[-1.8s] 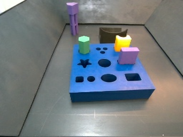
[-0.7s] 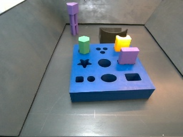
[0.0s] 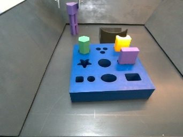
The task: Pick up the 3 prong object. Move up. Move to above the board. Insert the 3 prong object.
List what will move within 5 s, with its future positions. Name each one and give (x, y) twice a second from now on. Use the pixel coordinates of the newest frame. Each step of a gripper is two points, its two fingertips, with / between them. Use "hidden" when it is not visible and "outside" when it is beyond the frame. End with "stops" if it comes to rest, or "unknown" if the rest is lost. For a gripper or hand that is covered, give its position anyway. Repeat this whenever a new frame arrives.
purple three-prong object: (73, 18) (70, 18) (69, 17) (70, 15) (70, 11) (71, 7) (71, 3) hidden hidden hidden (79, 2)
gripper: (79, 9)/(62, 8) (74, 15)/(67, 15) (74, 15)/(66, 15) (75, 14)/(68, 14) (74, 5)/(66, 5) outside outside outside outside outside outside

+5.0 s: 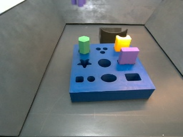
purple three-prong object: (79, 2) (83, 4) (87, 7) (92, 9) (98, 10) (101, 11) (101, 13) (102, 14) (102, 15) (103, 18) (105, 21)
gripper: outside outside outside outside outside outside outside outside (111, 0)/outside (111, 11)/(98, 9) (112, 19)/(101, 17)

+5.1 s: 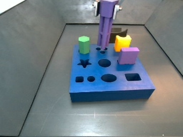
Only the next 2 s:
purple three-prong object: (106, 22) (105, 24) (104, 27) (105, 28) (103, 29)
gripper: (112, 19)/(101, 17) (112, 23)/(101, 21) (109, 24)/(98, 22) (112, 25)/(100, 23) (108, 28)/(97, 25)

